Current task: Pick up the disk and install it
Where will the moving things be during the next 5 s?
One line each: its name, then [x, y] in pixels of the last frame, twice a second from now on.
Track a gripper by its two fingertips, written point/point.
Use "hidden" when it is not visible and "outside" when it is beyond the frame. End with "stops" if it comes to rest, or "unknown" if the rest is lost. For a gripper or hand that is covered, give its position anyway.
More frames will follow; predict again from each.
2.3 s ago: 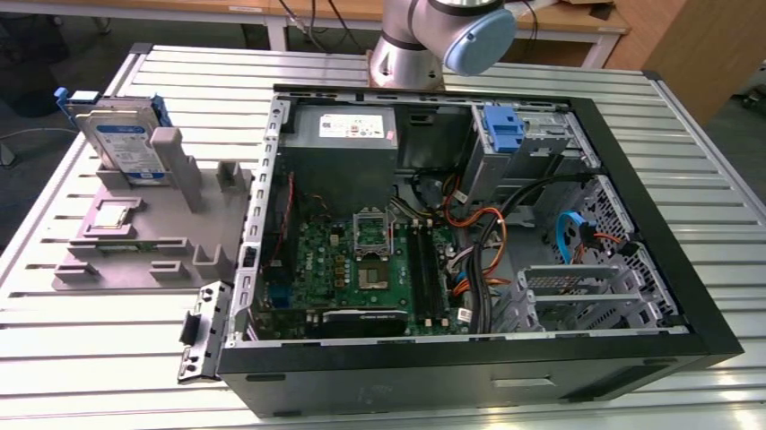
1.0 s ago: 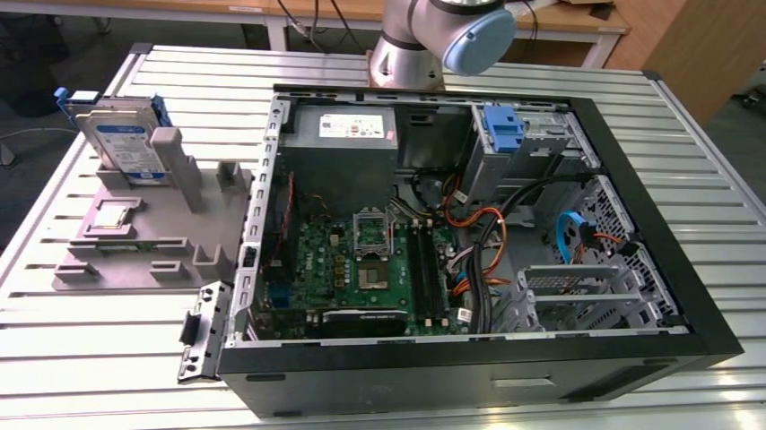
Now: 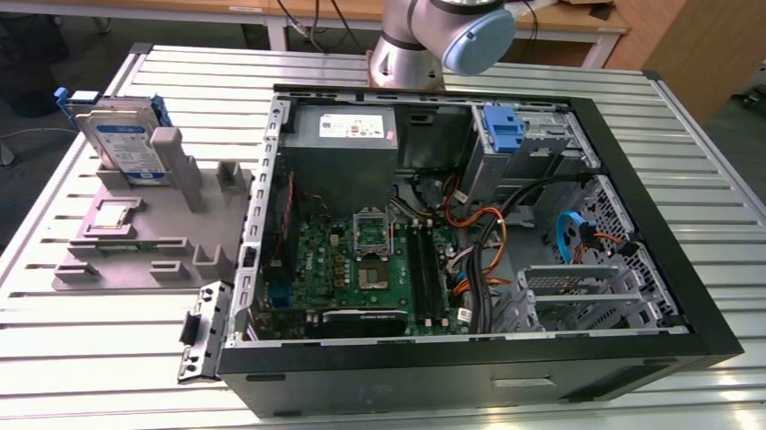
gripper: outside outside outside [22, 3]/[21, 3] [33, 7]/[33, 7] [46, 14]/[45, 14] [52, 19]/[51, 19] [52, 20]/[52, 20] [55, 25]/[55, 25] stops

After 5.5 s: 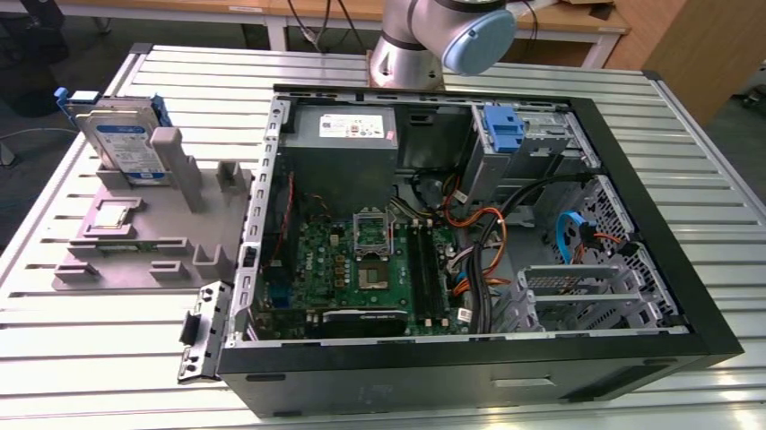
gripper: [56, 26]/[56, 25] [56, 26]/[56, 25] [58, 29]/[58, 29] [59, 29]/[58, 29] [61, 28]/[61, 28] [64, 31]/[63, 31] [65, 31]/[64, 31] [66, 34]/[66, 34] [68, 36]/[67, 36] stops

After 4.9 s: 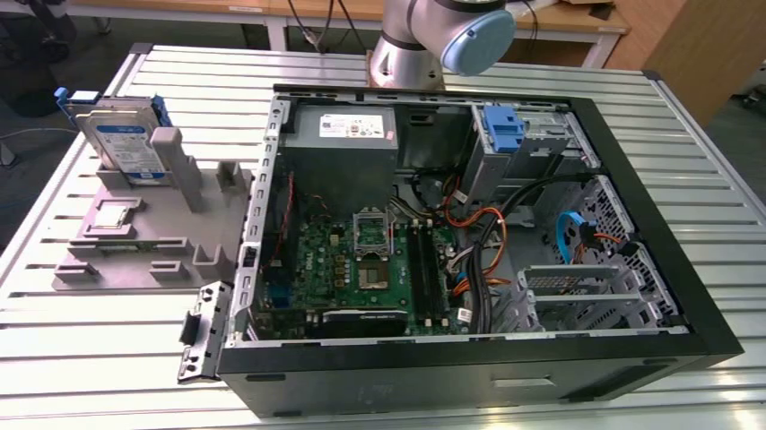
gripper: [69, 39]/[69, 39] [71, 41]/[70, 41] [71, 41]/[70, 41] [71, 41]/[70, 41] [74, 47]/[74, 47] [80, 52]/[79, 52] [82, 55]/[82, 55] stops

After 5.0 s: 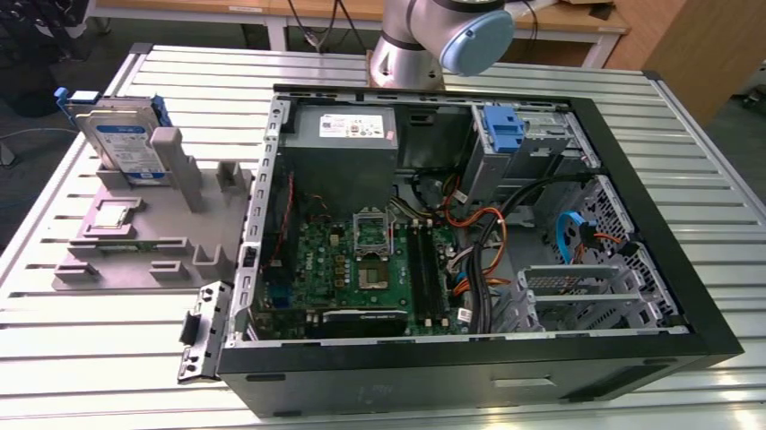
gripper: [84, 57]/[83, 57] [85, 58]/[84, 58] [88, 64]/[87, 64] [91, 69]/[90, 69] [94, 69]/[94, 69] [98, 75]/[98, 75] [101, 81]/[101, 81] [102, 84]/[101, 84] [103, 86]/[103, 86] stops

